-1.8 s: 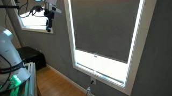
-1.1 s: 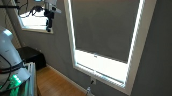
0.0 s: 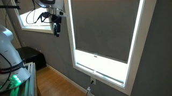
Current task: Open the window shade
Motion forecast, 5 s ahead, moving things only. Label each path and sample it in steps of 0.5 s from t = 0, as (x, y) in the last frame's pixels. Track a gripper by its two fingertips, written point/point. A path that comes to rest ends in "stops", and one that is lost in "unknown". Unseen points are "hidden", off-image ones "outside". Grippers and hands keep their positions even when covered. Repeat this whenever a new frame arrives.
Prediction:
gripper: (58, 37)/(56, 36) (73, 47)/(68, 45) (82, 60)/(76, 57) (84, 62)/(78, 59) (85, 64)/(79, 61) (93, 69)/(86, 66) (96, 71)/(90, 68) (96, 71)/(90, 68) (95, 72)/(89, 69) (95, 73)/(91, 70) (95, 73)/(92, 71)

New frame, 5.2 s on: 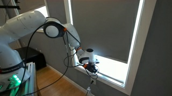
gripper: (95, 73)/(92, 71) (95, 73)/(93, 72) (95, 73)/(93, 72) (96, 74)/(92, 71) (95, 74)/(92, 72) (96, 74)/(93, 72) (95, 74)/(93, 73) (96, 74)/(93, 72) (98, 71)/(95, 70) (97, 70)/(96, 70) (96, 70)/(96, 69)

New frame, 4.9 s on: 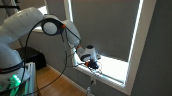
grey roller window shade: (104, 27) (104, 27) (102, 29) (100, 29) (99, 33) (101, 32) (102, 31) (103, 31) (103, 32) (102, 33) (100, 34)
gripper: (96, 69)/(96, 69) (94, 71)/(94, 71) (91, 73)/(90, 73) (89, 76)/(89, 76) (87, 83)/(87, 83) (89, 79)/(89, 79) (88, 71)/(88, 71) (87, 73)/(87, 73) (86, 78)/(86, 78) (87, 82)/(87, 82) (89, 83)/(88, 83)

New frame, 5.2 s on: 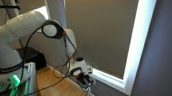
grey roller window shade: (100, 34) (100, 36) (100, 35) (101, 30) (102, 25) (103, 19) (103, 13) (102, 9) (101, 6) (102, 6) (104, 10)
gripper: (89, 83)/(89, 83) (89, 86)/(89, 86) (90, 84)/(90, 84) (90, 77)/(90, 77) (91, 69)/(91, 69) (91, 57)/(91, 57) (92, 46)/(92, 46) (93, 36)/(93, 36) (93, 33)/(93, 33) (96, 36)/(96, 36) (98, 42)/(98, 42)

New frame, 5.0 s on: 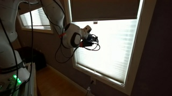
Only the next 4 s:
grey roller window shade: (104, 10) (105, 14) (104, 13) (104, 12) stops
gripper: (98, 42)/(98, 42) (98, 47)/(98, 47) (98, 49)/(98, 49) (98, 48)/(98, 48) (96, 50)/(94, 50) (93, 55)/(87, 54) (85, 56)/(79, 54) (83, 52)/(78, 49) (82, 53)/(79, 51)

